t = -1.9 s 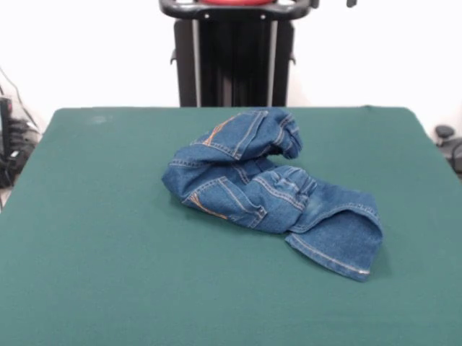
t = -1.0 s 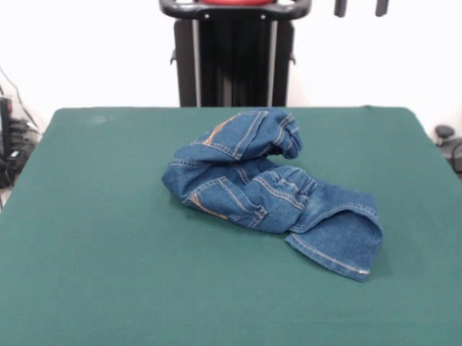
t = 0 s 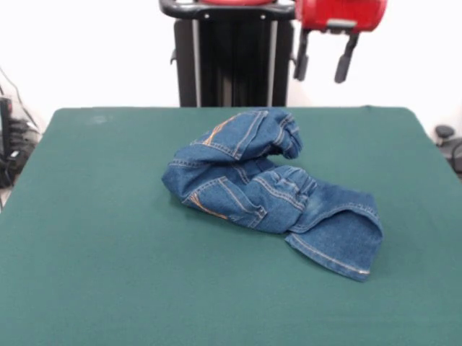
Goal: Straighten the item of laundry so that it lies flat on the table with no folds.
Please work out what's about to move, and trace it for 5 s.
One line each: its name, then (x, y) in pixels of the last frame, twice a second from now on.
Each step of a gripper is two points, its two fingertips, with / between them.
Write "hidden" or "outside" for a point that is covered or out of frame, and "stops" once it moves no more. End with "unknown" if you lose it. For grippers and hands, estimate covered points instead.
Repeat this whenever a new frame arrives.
gripper: (336, 82)/(306, 80) (313, 106)/(285, 103) (295, 123)/(268, 118) (297, 129)/(271, 125) (302, 129)/(276, 124) (298, 136)/(273, 131) (293, 148)/(269, 143) (287, 152)/(263, 147) (282, 153)/(258, 148) (274, 148)/(250, 142) (267, 139)/(244, 132)

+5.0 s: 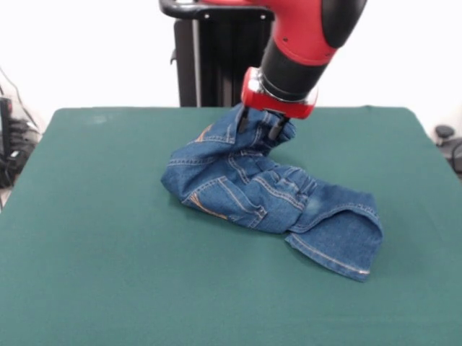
gripper: (267, 139)/(244, 132) (268, 135)/(244, 129) (265, 131)/(241, 125) (261, 130)/(237, 123) (258, 126)/(234, 120) (258, 125)/(233, 119) (243, 126)/(243, 126) (244, 130)/(244, 130) (265, 134)/(239, 129) (268, 134)/(242, 130) (262, 136)/(237, 132)

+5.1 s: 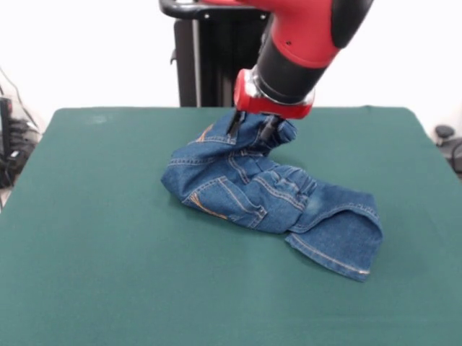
blue denim jeans: (269, 185) (269, 186) (269, 187) (268, 186) (268, 185) (267, 185) (267, 185) (275, 180) (288, 167) (309, 162) (337, 155)
gripper: (261, 138)/(236, 134) (255, 152)/(232, 149) (248, 159)/(225, 156) (244, 152)/(222, 148) (227, 145)/(226, 144) (223, 143)/(223, 143) (224, 140)/(224, 140) (242, 109)/(242, 109) (275, 87)/(275, 87) (340, 70)/(340, 70) (384, 52)/(384, 52)

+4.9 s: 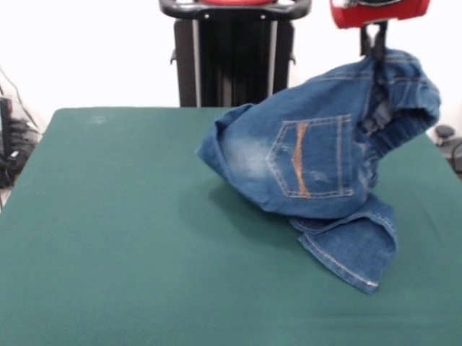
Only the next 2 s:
blue denim jeans: (328, 155) (371, 154) (406, 161) (426, 166) (436, 165)
gripper: (372, 58)/(372, 58) (434, 27)/(434, 27) outside outside outside

